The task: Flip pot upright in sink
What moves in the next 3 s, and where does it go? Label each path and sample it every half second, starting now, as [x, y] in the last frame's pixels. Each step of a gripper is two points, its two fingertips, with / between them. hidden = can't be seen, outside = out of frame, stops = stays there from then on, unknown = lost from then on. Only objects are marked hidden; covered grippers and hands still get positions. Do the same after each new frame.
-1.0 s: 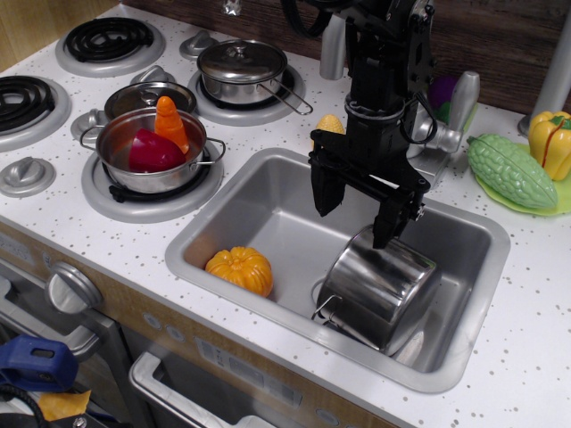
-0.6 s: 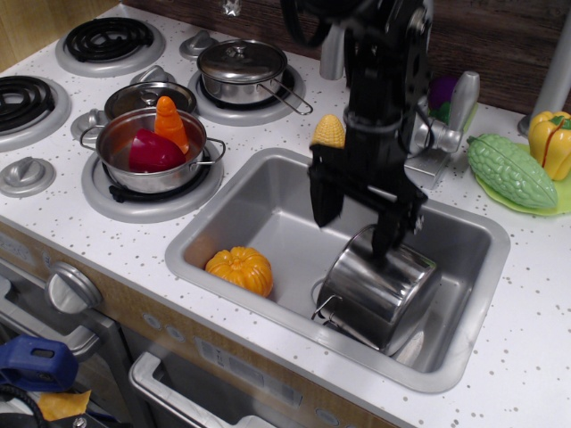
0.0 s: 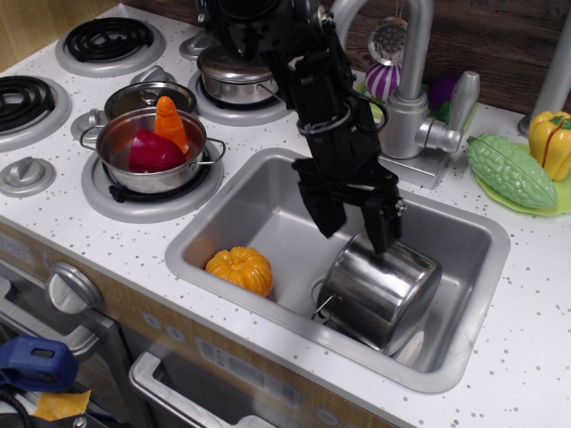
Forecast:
tall steel pot: [377, 291] [380, 291] [391, 294] [402, 297] [374, 286] [339, 269] [340, 265]
black robot gripper: [327, 235]/[382, 251] [353, 253]/[397, 253] [385, 267]/[417, 264] [416, 282]/[437, 275] [412, 292]/[427, 295] [380, 281]/[391, 287] [378, 288]/[391, 294]

